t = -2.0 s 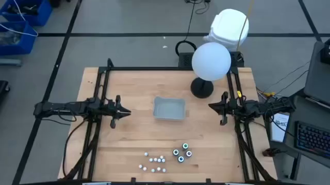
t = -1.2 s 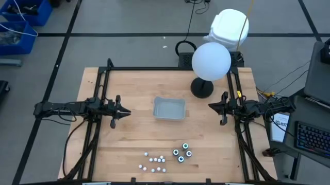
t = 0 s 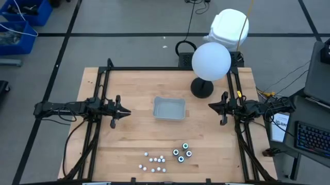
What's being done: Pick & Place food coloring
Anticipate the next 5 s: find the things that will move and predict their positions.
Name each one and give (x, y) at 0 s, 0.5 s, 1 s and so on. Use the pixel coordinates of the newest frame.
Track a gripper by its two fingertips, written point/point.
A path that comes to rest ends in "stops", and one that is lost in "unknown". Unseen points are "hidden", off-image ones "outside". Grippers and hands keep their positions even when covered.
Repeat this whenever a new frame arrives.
robot's left gripper: (132, 112)/(131, 115) (132, 113)/(131, 115) (132, 112)/(131, 115) (132, 110)/(132, 112) (131, 105)/(131, 107) (130, 103)/(129, 106) (130, 102)/(130, 104) stops
robot's right gripper: (208, 106)/(208, 106) (208, 106)/(208, 106) (208, 106)/(208, 106) (208, 106)/(208, 106) (208, 106)/(208, 106) (208, 106)/(208, 106) (208, 106)/(208, 106) (209, 110)/(209, 110) (199, 126)/(199, 125) (195, 153)/(195, 142) (191, 160)/(191, 148)

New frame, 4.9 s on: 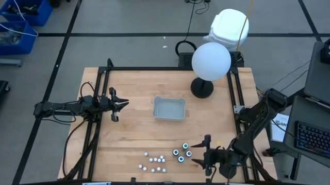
purple food coloring bottle: (188, 154) (188, 154) (188, 154) (188, 154) (188, 154) (188, 153) (189, 155) (191, 156) (194, 155) (188, 135) (173, 119)
robot's right gripper: (191, 159)/(191, 147) (191, 157)/(192, 146) (191, 158)/(191, 147) (188, 159)/(188, 148) (187, 157)/(188, 147) (187, 155)/(188, 149) (188, 157)/(188, 152) (190, 159)/(190, 154) (196, 159)/(195, 154) (189, 133)/(189, 128) (172, 118)/(172, 113)

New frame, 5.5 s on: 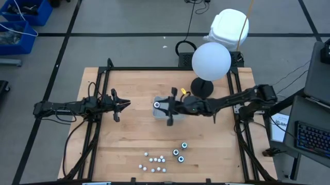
robot's right gripper: (155, 104)/(156, 100) (154, 100)/(154, 96) (157, 99)/(158, 95) (157, 100)/(158, 97) (156, 101)/(157, 98) (157, 99)/(158, 96) (156, 100)/(158, 97) (156, 101)/(158, 97) (155, 101)/(158, 96) (155, 100)/(158, 93) (164, 101)/(166, 93)

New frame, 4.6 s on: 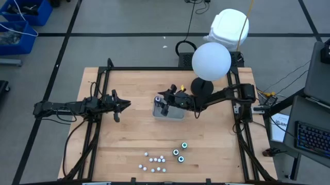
robot's left gripper: (131, 102)/(132, 104) (131, 102)/(132, 104) (131, 102)/(132, 104) (130, 99)/(131, 101) (129, 95)/(130, 97) (129, 96)/(130, 98) (130, 96)/(130, 98) (130, 97)/(131, 99) (129, 94)/(129, 96) (129, 94)/(129, 96) (133, 103)/(133, 105)
robot's right gripper: (155, 99)/(158, 93) (169, 103)/(170, 96) (190, 105)/(190, 105) (193, 111)/(193, 111) (199, 111)/(199, 111) (201, 113)/(201, 113) (204, 117)/(204, 117) (208, 117)/(208, 117) stops

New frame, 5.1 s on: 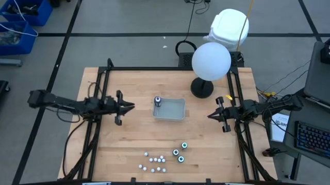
robot's left gripper: (136, 105)/(136, 107) (160, 116)/(160, 118) (171, 131)/(171, 134) (180, 149)/(179, 151) (184, 150)/(184, 152) (180, 151)/(180, 153) (178, 152)/(177, 156) (180, 142)/(179, 153) (181, 142)/(179, 154) (177, 146)/(176, 157) (177, 146)/(177, 158)

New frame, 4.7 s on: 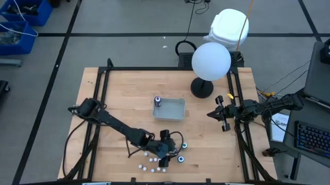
dark food coloring bottle: (176, 153) (176, 153) (176, 152) (176, 151) (169, 146) (160, 139) (151, 130) (147, 126) (144, 121) (140, 116) (136, 111)
robot's left gripper: (176, 144)/(176, 156) (178, 146)/(178, 158) (178, 146)/(178, 157) (178, 148)/(178, 153) (176, 146)/(175, 151) (163, 134)/(163, 139) (153, 124)/(152, 129) (145, 110)/(144, 116) (142, 115)/(141, 120) (138, 114)/(138, 119) (132, 110)/(132, 115)

